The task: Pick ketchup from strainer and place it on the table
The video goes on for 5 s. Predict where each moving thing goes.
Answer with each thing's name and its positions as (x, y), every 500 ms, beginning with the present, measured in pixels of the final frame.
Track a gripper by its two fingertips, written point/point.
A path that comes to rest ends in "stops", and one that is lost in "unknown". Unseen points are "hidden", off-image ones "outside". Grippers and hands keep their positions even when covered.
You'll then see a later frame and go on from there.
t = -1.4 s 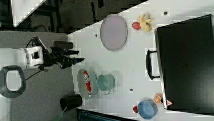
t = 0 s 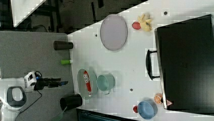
red ketchup bottle: (87, 82) (87, 82) (87, 82) (87, 82) (88, 82) (81, 82) (74, 83) (70, 82) (87, 74) (104, 67) (118, 62)
black robot gripper: (68, 82)/(61, 80) (77, 84)/(70, 82) (84, 84)/(78, 84) (87, 83)/(83, 83) (90, 82)/(88, 82) (84, 82)/(81, 82) (77, 83)/(74, 82) (74, 82)/(70, 81) (91, 75)/(87, 74) (109, 68)/(104, 67) (123, 64)/(118, 63)

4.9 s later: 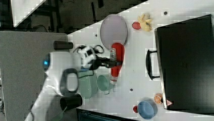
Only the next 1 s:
red ketchup bottle: (117, 61) (123, 66) (128, 67)
black robot gripper: (122, 63)/(117, 62) (128, 68)/(123, 67) (132, 69)/(128, 69)

